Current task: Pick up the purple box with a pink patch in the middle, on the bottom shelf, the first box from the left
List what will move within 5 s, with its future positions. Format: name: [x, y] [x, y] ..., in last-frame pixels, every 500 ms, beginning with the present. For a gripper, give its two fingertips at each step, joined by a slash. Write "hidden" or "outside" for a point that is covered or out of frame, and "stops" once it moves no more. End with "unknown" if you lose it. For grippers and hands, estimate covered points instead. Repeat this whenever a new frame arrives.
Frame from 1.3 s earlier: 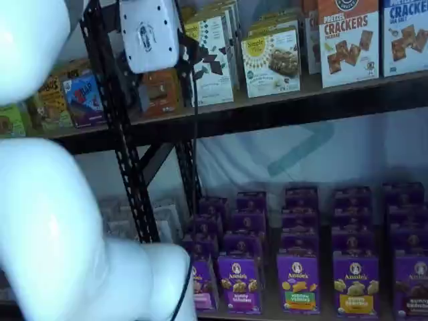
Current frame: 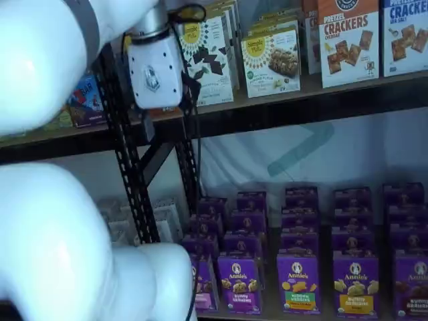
gripper: [151, 135]/[188, 133] [156, 159]/[191, 159] [167, 184]/[199, 184] [177, 204]/[208, 206] [188, 221]/[218, 223] [195, 236]/[224, 238] [194, 244]/[221, 247] [190, 250]/[216, 252] [186, 254]/[211, 255] [185, 252]/[209, 254] [188, 257]/[212, 259]

